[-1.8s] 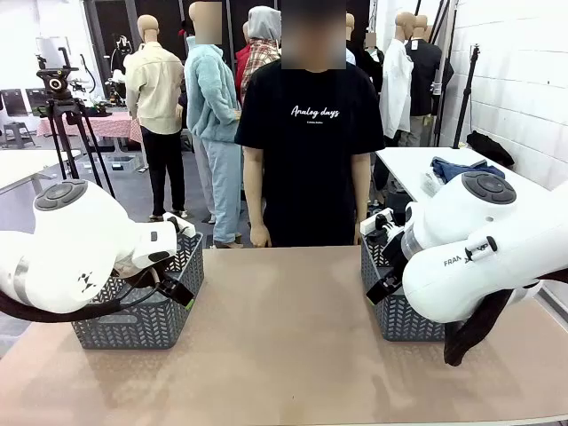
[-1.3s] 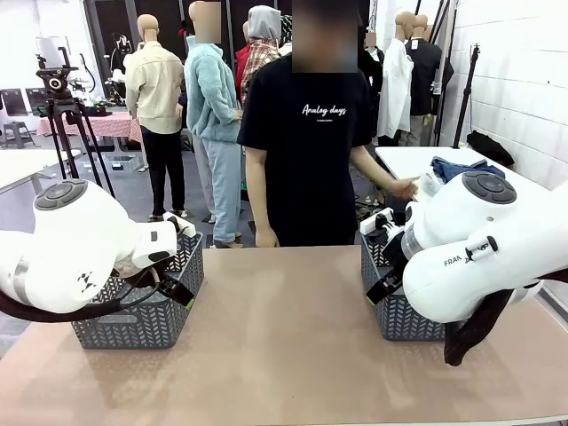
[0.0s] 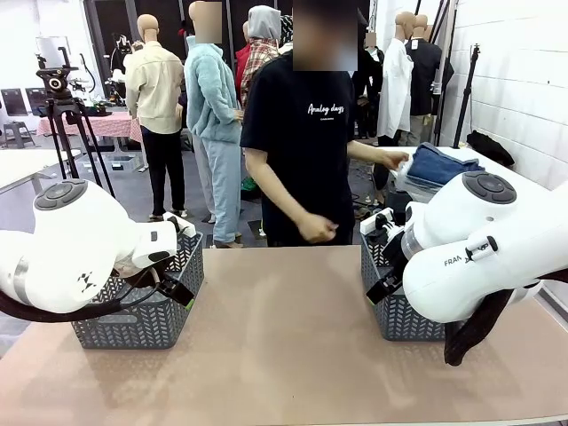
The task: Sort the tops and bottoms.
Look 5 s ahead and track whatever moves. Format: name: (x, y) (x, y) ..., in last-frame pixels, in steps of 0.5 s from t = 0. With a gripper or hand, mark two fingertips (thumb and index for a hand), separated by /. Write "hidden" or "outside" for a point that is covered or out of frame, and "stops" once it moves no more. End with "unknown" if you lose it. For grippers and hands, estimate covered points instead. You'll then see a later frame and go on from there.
translucent white plastic basket: (439, 182) (362, 179) (291, 184) (268, 178) (288, 256) (286, 265) (268, 204) (297, 137) (363, 143) (436, 166) (465, 175)
teal top: hidden hidden (289, 185) (271, 170) (299, 240) (298, 263) (291, 269) stops
light blue denim bottoms: hidden hidden hidden hidden (290, 273) (285, 278) stops
white folded garment: hidden hidden (294, 180) (282, 180) (286, 268) (282, 291) (279, 293) stops
dark blue denim garment: (443, 166) (357, 159) (294, 167) (299, 173) hidden hidden (278, 298) stops
hand on the left: (336, 226)/(333, 236) (320, 175)/(329, 202) (247, 166)/(254, 190) (249, 137)/(246, 153) (296, 200)/(289, 210) (293, 205)/(281, 217) (259, 144)/(249, 157) (258, 120)/(259, 132) (299, 137)/(300, 149) (349, 162)/(347, 172) (329, 211)/(325, 219)
hand on the right: (408, 157)/(399, 171) (371, 150)/(373, 170) (332, 158)/(335, 187) (315, 153)/(304, 175) (321, 242)/(307, 263) (327, 262)/(317, 284) (305, 256)/(322, 283) (347, 163)/(346, 193) (387, 148)/(382, 172) (421, 158)/(420, 175) (432, 163)/(428, 176)
robot's left gripper: (188, 305)/(161, 287) (188, 305)/(161, 287) (185, 294)/(157, 276) (159, 242)/(128, 223) (133, 216)/(98, 199) stops
robot's right gripper: (399, 281)/(371, 300) (399, 281)/(371, 300) (400, 269)/(371, 288) (407, 228)/(377, 244) (437, 211)/(406, 223) (441, 217)/(410, 227) stops

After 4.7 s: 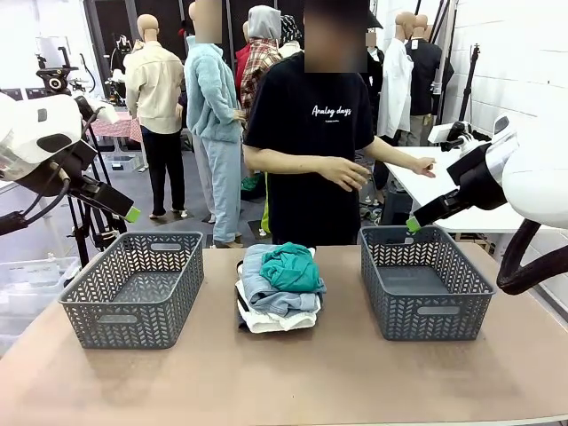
hand on the left: (368, 172)/(366, 182) (303, 236)/(297, 244) (271, 241)/(264, 249) (275, 243)/(269, 252) (272, 240)/(268, 248) (267, 238)/(264, 244) (264, 233)/(262, 240) outside outside outside outside
hand on the right: (435, 162)/(435, 176) (430, 164)/(423, 177) (377, 228)/(384, 235) (377, 233)/(383, 241) (365, 234)/(369, 243) (359, 240)/(363, 247) (355, 242)/(359, 249) outside outside outside outside
robot's left gripper: (133, 217)/(99, 202) (133, 217)/(99, 202) (133, 217)/(99, 202) (133, 217)/(99, 202) (133, 217)/(99, 202) (133, 217)/(99, 202) (157, 220)/(123, 206) (196, 210)/(162, 204) (197, 210)/(163, 204) (238, 219)/(207, 212) (272, 231)/(241, 225)

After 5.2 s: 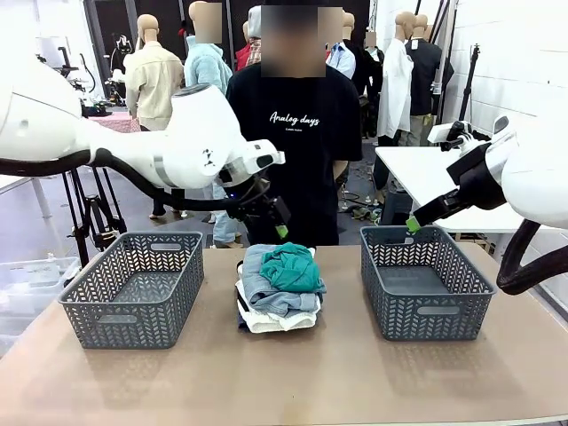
teal top: (290, 267) (290, 267) (290, 267) (290, 268) (290, 268) (290, 269) (290, 269) (287, 245) (288, 223) (289, 203) (290, 196)
robot's left gripper: (285, 236)/(254, 231) (301, 247)/(268, 244) (302, 244)/(268, 242) (295, 249)/(260, 247) (294, 260)/(259, 259) (294, 264)/(271, 264) (287, 264)/(281, 264) (290, 220)/(289, 220) (297, 164)/(296, 163) (295, 135)/(294, 134) (297, 147)/(296, 146)

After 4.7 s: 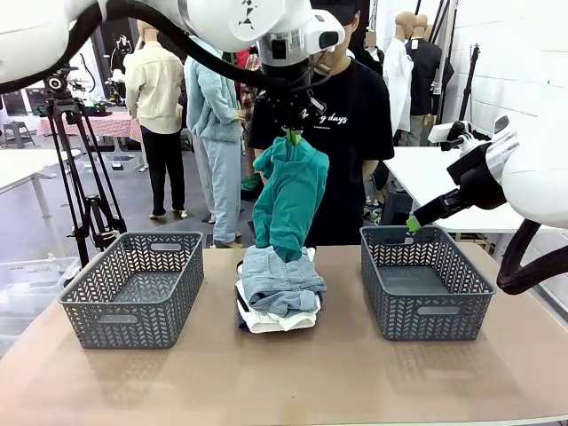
teal top: (289, 195) (290, 197) (291, 199) (291, 200) (291, 200) (286, 191) (275, 171) (202, 176) (114, 186) (118, 204) (123, 223)
hand on the left: outside outside outside (208, 203)/(199, 214) (163, 177)/(154, 194) (159, 188)/(150, 209) (159, 188)/(149, 209) (160, 190)/(151, 210) (162, 193)/(154, 212) (205, 206)/(198, 221) (248, 219)/(242, 230)
robot's left gripper: (296, 141)/(295, 140) (297, 146)/(296, 146) (297, 146)/(296, 146) (297, 146)/(296, 146) (297, 146)/(296, 146) (297, 146)/(296, 146) (281, 118)/(280, 118) (183, 93)/(182, 92) (106, 129)/(104, 129) (112, 128)/(111, 127) (106, 160)/(105, 160)

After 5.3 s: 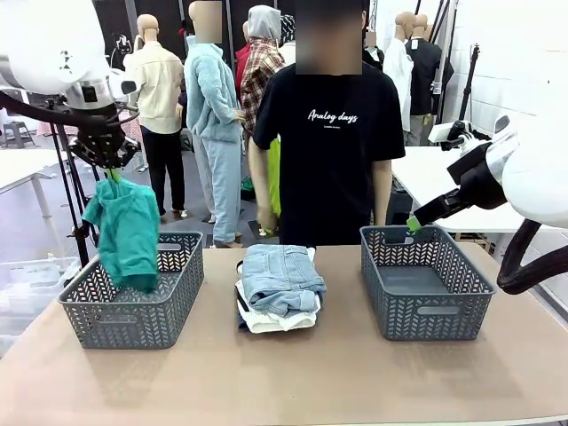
teal top: (126, 233) (128, 255) (130, 276) (133, 285) (137, 290) (140, 294) stops
hand on the left: (274, 227)/(268, 235) (273, 234)/(268, 242) (273, 241)/(267, 249) (267, 244)/(261, 252) (260, 246)/(254, 254) (253, 248)/(247, 256) (249, 248)/(243, 256) stops
hand on the right: (375, 238)/(379, 248) (372, 239)/(376, 248) (369, 239)/(373, 249) (362, 242)/(366, 251) (354, 244)/(359, 252) (346, 246)/(351, 254) stops
robot's left gripper: (118, 181)/(117, 181) (127, 214)/(126, 214) (126, 246)/(125, 246) (133, 239)/(120, 240) (144, 235)/(114, 238) (148, 232)/(108, 236) (142, 238)/(101, 233) (131, 230)/(96, 212) (109, 210)/(82, 205) (133, 207)/(104, 199) (133, 211)/(104, 204)
robot's right gripper: (442, 214)/(411, 225) (442, 214)/(411, 225) (442, 214)/(411, 225) (442, 214)/(411, 225) (442, 214)/(411, 225) (442, 214)/(411, 225) (442, 214)/(411, 225) (442, 214)/(411, 225) (442, 214)/(411, 225) (442, 214)/(411, 225) (390, 204)/(362, 214)

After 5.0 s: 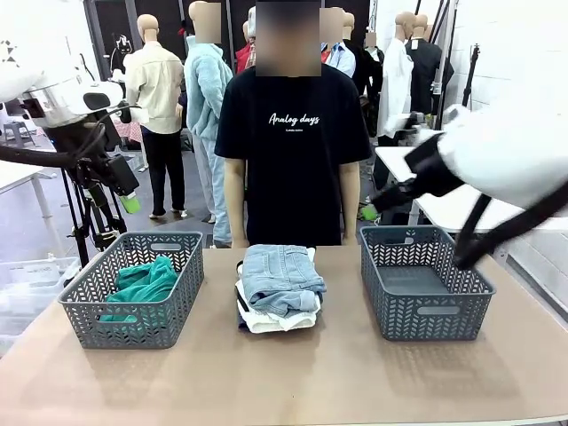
robot's right gripper: (390, 204)/(362, 214) (322, 219)/(297, 226) (304, 232)/(279, 240) (306, 233)/(280, 239) (307, 248)/(275, 251) (300, 258)/(267, 259) (294, 264)/(261, 265) (291, 269)/(258, 270) (287, 272)/(264, 273) (278, 276)/(271, 276) (278, 259)/(275, 259)

